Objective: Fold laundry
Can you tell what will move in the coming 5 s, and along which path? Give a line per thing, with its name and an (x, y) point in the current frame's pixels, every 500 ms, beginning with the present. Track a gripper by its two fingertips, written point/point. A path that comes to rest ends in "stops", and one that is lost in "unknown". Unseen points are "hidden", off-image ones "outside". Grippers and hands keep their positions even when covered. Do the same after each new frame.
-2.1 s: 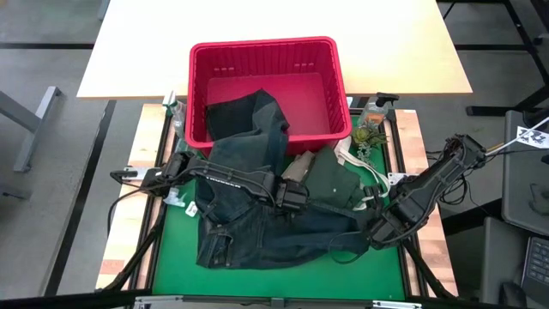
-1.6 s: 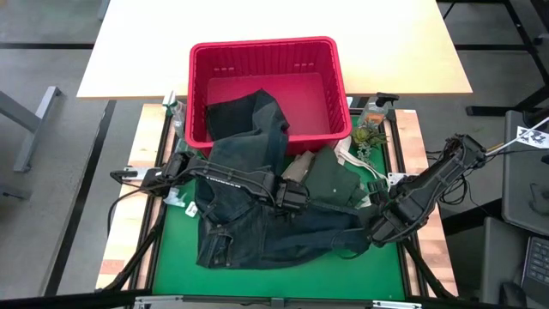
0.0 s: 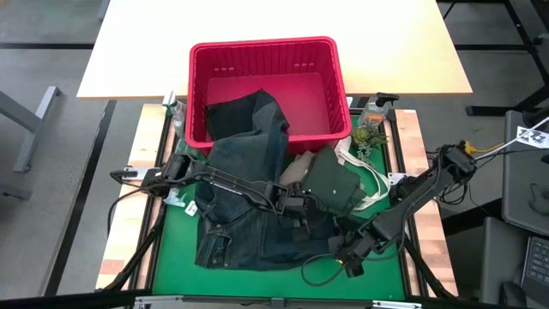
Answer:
left gripper: (297, 225)/(300, 223) (293, 220)/(296, 218) (293, 220)/(296, 218) (306, 220)/(308, 214) (320, 222)/(322, 212) (333, 225)/(333, 213) (332, 218)/(333, 212) (330, 215)/(332, 211) (328, 214)/(329, 209) (311, 223)/(313, 213) (288, 257)/(293, 244)
right gripper: (326, 236)/(328, 239) (321, 247)/(323, 251) (337, 246)/(341, 254) (350, 243)/(353, 253) (356, 240)/(359, 252) (352, 241)/(355, 253) (352, 246)/(354, 253) (357, 248)/(359, 252) (361, 243)/(363, 248) (361, 239)/(364, 249) (360, 236)/(363, 247)

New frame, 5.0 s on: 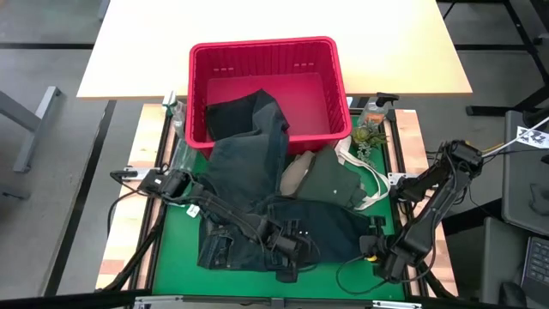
left gripper: (288, 257)/(293, 244) (279, 258)/(284, 246) (273, 259)/(279, 247) (273, 257)/(279, 245) (273, 256)/(280, 244) (294, 247)/(300, 234) (324, 227)/(328, 213) (331, 221)/(333, 207) (334, 221)/(336, 207) (335, 219)/(336, 209) (333, 213)/(334, 209)
right gripper: (360, 236)/(363, 247) (354, 224)/(357, 236) (350, 218)/(354, 230) (350, 220)/(354, 230) (351, 222)/(354, 231) (356, 231)/(359, 243) (362, 241)/(364, 254) (359, 242)/(361, 256) (353, 244)/(355, 257) (350, 249)/(351, 258) (356, 258)/(357, 265)

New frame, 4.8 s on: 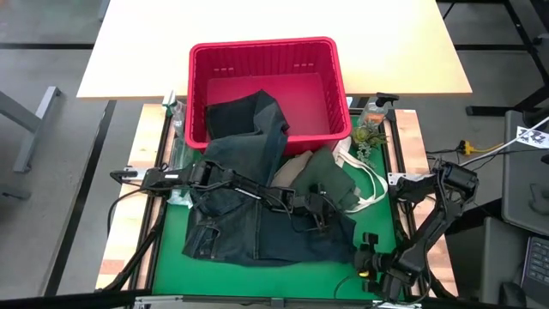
left gripper: (334, 215)/(335, 211) (333, 212)/(334, 209) (333, 212)/(334, 209) (332, 214)/(333, 210) (329, 220)/(331, 212) (327, 225)/(329, 215) (316, 245)/(321, 233) (306, 252)/(311, 240) (298, 251)/(302, 243) (296, 250)/(298, 247) (302, 254)/(305, 247)
right gripper: (350, 253)/(351, 257) (357, 259)/(359, 269) (353, 252)/(354, 263) (352, 245)/(353, 254) (355, 243)/(357, 253) (359, 242)/(360, 251) (354, 228)/(357, 240) (350, 217)/(355, 229) (350, 211)/(355, 220) (352, 212)/(355, 219) (351, 217)/(355, 228)

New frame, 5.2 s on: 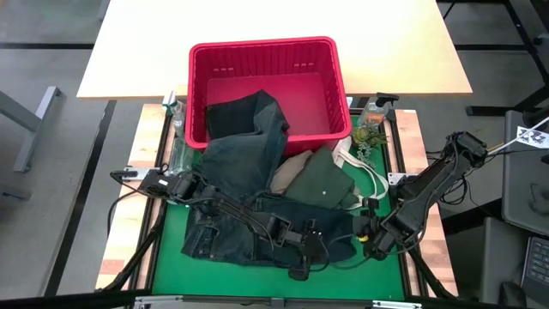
left gripper: (306, 257)/(311, 246) (315, 257)/(319, 247) (316, 255)/(317, 251) (310, 253)/(312, 247) (305, 251)/(308, 242) (291, 248)/(296, 238) (253, 248)/(261, 237) (241, 256)/(252, 245) (244, 255)/(254, 245) (247, 254)/(257, 244) (238, 254)/(248, 244)
right gripper: (351, 221)/(354, 233) (348, 215)/(352, 227) (347, 221)/(348, 226) (346, 224)/(348, 228) (346, 227)/(348, 231) (346, 230)/(348, 233) (347, 231)/(349, 234) (349, 231)/(350, 235) (337, 233)/(339, 237) (326, 235)/(328, 238) (304, 231)/(306, 235)

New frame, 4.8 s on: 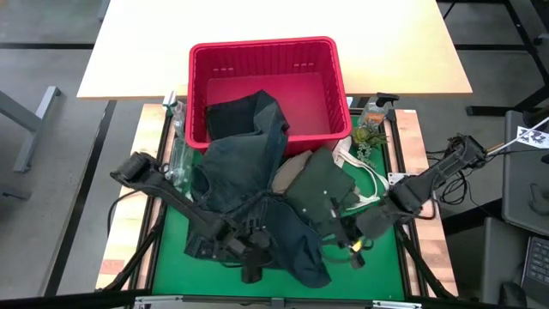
dark blue jeans: (246, 197) (243, 191) (240, 186) stops
left gripper: (249, 254)/(258, 244) (223, 255)/(232, 243) (197, 256)/(205, 243) (195, 254)/(201, 241) (199, 251)/(203, 238) (200, 252)/(204, 239) (202, 249)/(205, 238) (203, 247)/(206, 236) (207, 241)/(209, 234) (211, 235)/(212, 232) (204, 239)/(206, 236)
right gripper: (319, 236)/(321, 239) (282, 224)/(283, 228) (245, 213)/(246, 216) (232, 212)/(233, 216) (225, 215)/(226, 218) stops

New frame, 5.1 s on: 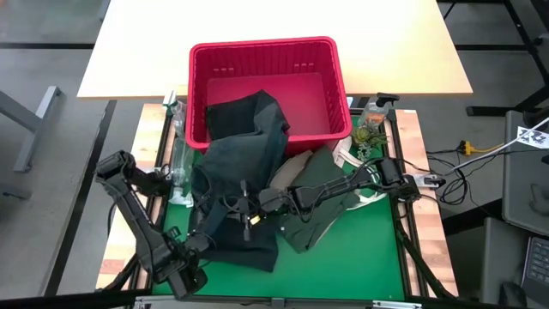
left gripper: (201, 242)/(202, 239) (199, 243)/(200, 240) (194, 249)/(196, 243) (205, 257)/(210, 248) (223, 247)/(229, 236) (214, 220)/(218, 209) (212, 223)/(216, 213) (211, 226)/(214, 217) (203, 240)/(206, 230) (201, 251)/(204, 241) (206, 248)/(209, 238)
right gripper: (225, 213)/(226, 216) (225, 207)/(226, 211) (225, 198)/(224, 206) (245, 201)/(245, 214) (268, 223)/(274, 236) (270, 221)/(276, 234) (273, 220)/(279, 233) (276, 219)/(281, 231) (276, 233)/(282, 244) (274, 238)/(279, 249) (274, 238)/(279, 249)

